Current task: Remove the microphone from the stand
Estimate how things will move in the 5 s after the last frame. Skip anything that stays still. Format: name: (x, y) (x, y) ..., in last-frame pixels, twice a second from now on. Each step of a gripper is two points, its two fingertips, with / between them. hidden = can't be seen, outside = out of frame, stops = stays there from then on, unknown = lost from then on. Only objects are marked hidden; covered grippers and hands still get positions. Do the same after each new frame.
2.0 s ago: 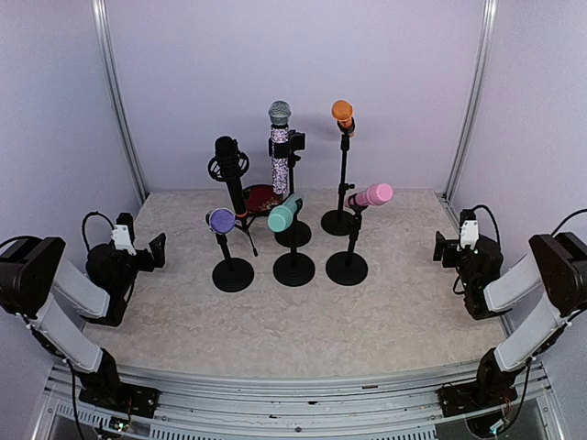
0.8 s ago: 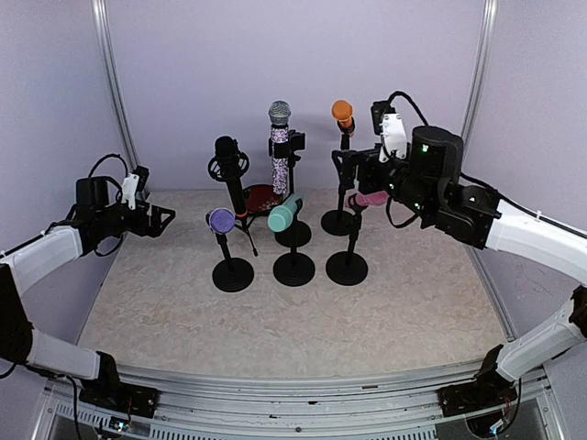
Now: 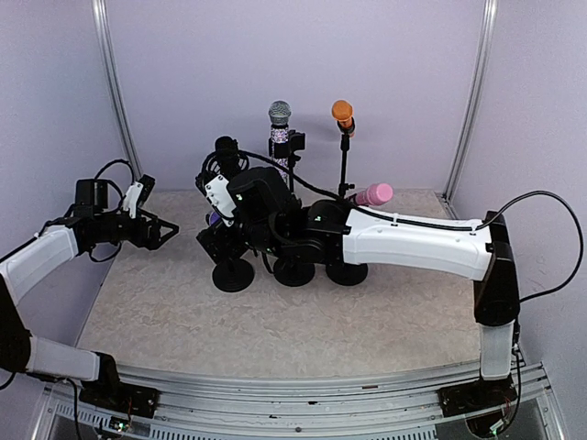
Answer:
purple microphone: (220, 220) (220, 220) (220, 220) (220, 220) (219, 220) (218, 221) (217, 220) (215, 226) (226, 230) (240, 232) (252, 213)
robot's left gripper: (157, 219)/(177, 229) (168, 222)/(188, 235) (191, 227)/(208, 241) (206, 223)/(217, 232) (210, 226)/(218, 232) (207, 238)/(218, 244) (213, 234)/(217, 237) (209, 235)/(214, 238) (220, 235)/(224, 239) (233, 236)/(237, 241) (217, 232)/(223, 235)
robot's right gripper: (201, 236)/(237, 205) (203, 229)/(230, 208) (211, 230)/(227, 218) (209, 228)/(227, 217) (206, 225)/(225, 216) (203, 228)/(222, 218) (201, 228)/(220, 218) (201, 236)/(219, 224) (215, 244)/(234, 231) (234, 248)/(253, 235) (242, 243)/(264, 227)

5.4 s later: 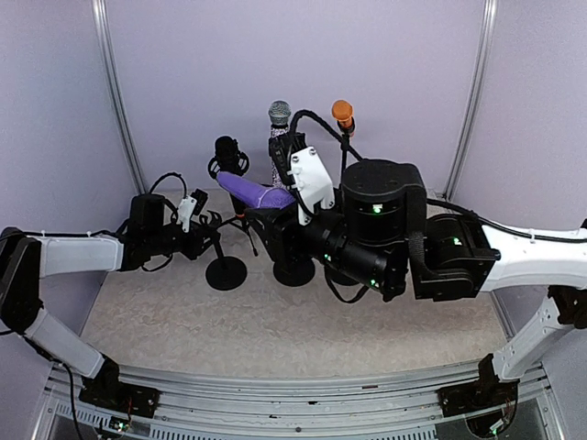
purple microphone: (260, 193) (253, 203) (219, 204) (186, 211) (180, 236) (169, 233) (170, 236) (167, 239) (159, 242) (158, 257) (157, 258)
short black round-base stand: (222, 255) (228, 272) (229, 277) stops
robot's left gripper: (213, 233)/(219, 236) (223, 259)/(233, 279) (162, 213)/(170, 245) (154, 229)/(155, 259) (153, 217)/(155, 257) (167, 240)/(166, 257) (167, 230)/(166, 256) (169, 240)/(168, 255) (154, 239)/(158, 250) (153, 259)/(159, 268) (152, 254)/(163, 268)
robot's right gripper: (248, 213)/(273, 199) (243, 219)/(266, 207) (222, 214)/(242, 204) (177, 222)/(194, 214) (183, 242)/(198, 234) (167, 240)/(179, 233) (169, 241)/(182, 235) (171, 242)/(184, 236) (186, 235)/(220, 220) (200, 244)/(237, 228) (199, 253)/(228, 236)

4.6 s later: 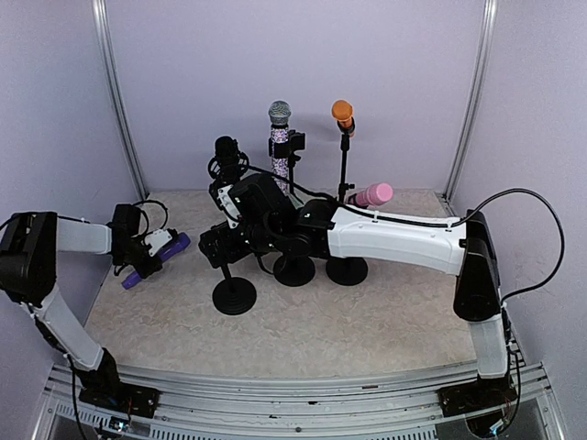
short black round-base stand: (229, 278) (229, 278) (229, 279) (255, 289) (325, 291) (383, 281) (416, 253) (412, 236) (405, 219) stops
robot's left gripper: (153, 259)/(159, 267) (152, 253)/(164, 268) (148, 254)/(162, 271) (146, 213)/(167, 235) (154, 220)/(173, 245) (160, 225)/(178, 249) (161, 230)/(178, 253) (158, 234)/(175, 259) (160, 237)/(176, 262) (167, 234)/(183, 257) (171, 229)/(187, 251)
robot's right gripper: (200, 248)/(236, 230) (200, 253)/(227, 237) (208, 251)/(219, 244) (229, 259)/(240, 251) (313, 259)/(326, 252) (384, 244)/(396, 240) (418, 217)/(429, 216) (407, 180)/(417, 179) (400, 185)/(421, 185) (402, 124)/(435, 126) (282, 200)/(324, 179)

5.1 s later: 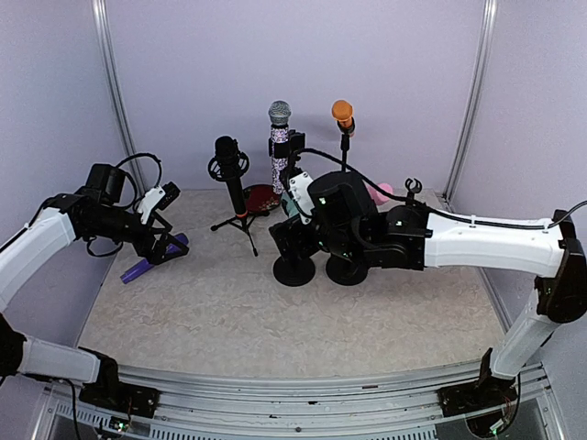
teal microphone: (300, 213) (299, 212) (296, 211) (262, 217) (227, 223) (227, 229) (238, 233) (244, 235) (247, 236) (255, 224) (240, 248)
black adjustable round-base stand: (293, 247) (293, 248) (291, 248) (257, 257) (222, 266) (219, 268) (227, 269) (230, 268) (231, 267) (218, 258) (216, 257)
robot's left gripper: (172, 230)/(187, 251) (171, 227)/(188, 248) (177, 220)/(194, 241) (208, 228)/(223, 251) (213, 235)/(223, 246) (214, 240)/(217, 244) (224, 239)/(227, 245) (230, 240)/(233, 247) (230, 239)/(232, 245) (212, 234)/(216, 239) (172, 211)/(187, 238)
robot's right gripper: (272, 229)/(311, 208) (282, 221)/(303, 212) (280, 219)/(299, 210) (234, 216)/(253, 207) (210, 230)/(229, 220) (211, 238)/(229, 227) (225, 246)/(245, 234) (236, 251)/(255, 239) (238, 250)/(258, 239) (261, 240)/(281, 227) (246, 257)/(264, 244)

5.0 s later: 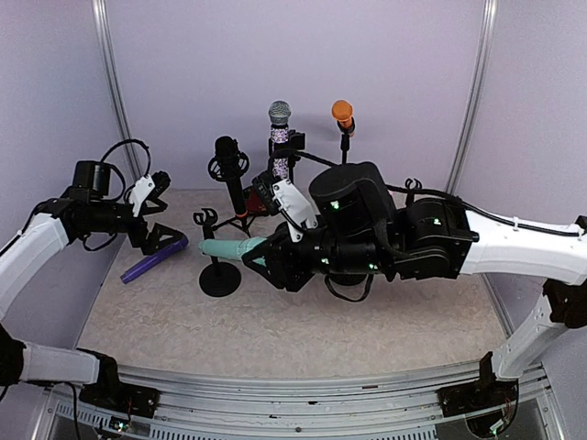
teal microphone: (238, 250) (181, 262) (176, 252) (150, 281) (145, 283) (141, 273) stops
black adjustable round-base stand: (216, 257) (216, 257) (216, 257) (216, 257) (216, 257) (216, 257) (222, 261) (239, 272) (289, 289) (357, 288) (411, 257)
robot's left gripper: (168, 209)/(182, 237) (175, 247)/(173, 284) (176, 264)/(175, 279) (146, 273)/(150, 287) (134, 296)/(141, 310) (130, 286)/(138, 303) (122, 258)/(138, 286) (121, 253)/(138, 277) (129, 249)/(146, 275) (133, 240)/(150, 266) (133, 235)/(151, 262)
robot's right gripper: (246, 257)/(263, 245) (188, 266)/(201, 256) (177, 252)/(190, 244) (199, 240)/(230, 224) (188, 210)/(222, 191) (198, 228)/(222, 212) (199, 218)/(208, 212) (216, 231)/(226, 224) (290, 231)/(302, 224) (371, 218)/(384, 213) (423, 198)/(436, 195)

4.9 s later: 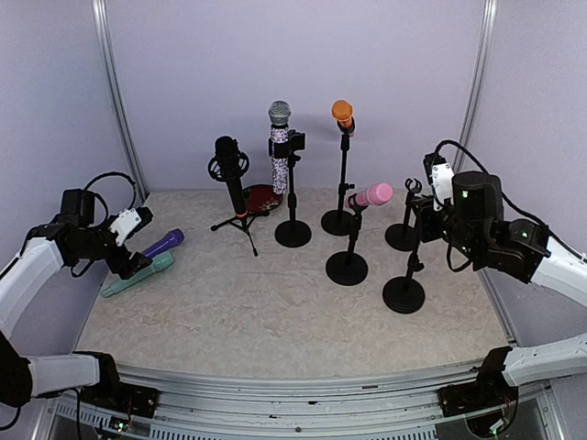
pink microphone: (371, 196) (371, 196) (371, 196) (371, 196) (371, 196) (366, 196) (317, 197) (269, 198) (233, 204) (230, 211) (231, 219)
black adjustable round-base stand: (408, 262) (421, 242) (426, 239) stops
black adjustable round-base stand: (349, 246) (349, 246) (349, 246) (349, 246) (349, 246) (346, 246) (306, 248) (266, 252) (235, 261) (230, 264) (230, 265)
robot's left gripper: (133, 235)/(150, 262) (133, 235)/(150, 262) (132, 234)/(151, 262) (135, 234)/(153, 263) (138, 232)/(156, 260) (138, 230)/(156, 259) (153, 231)/(170, 258) (195, 226)/(212, 249) (209, 220)/(224, 236) (215, 236)/(227, 246) (220, 238)/(223, 242)
robot's right gripper: (415, 203)/(428, 200) (432, 182)/(445, 180) (426, 175)/(453, 172) (426, 129)/(464, 128) (349, 179)/(388, 164) (358, 196)/(376, 188) (338, 191)/(354, 184) (260, 195)/(277, 187) (220, 206)/(237, 198) (213, 214)/(230, 206) (213, 219)/(231, 211)

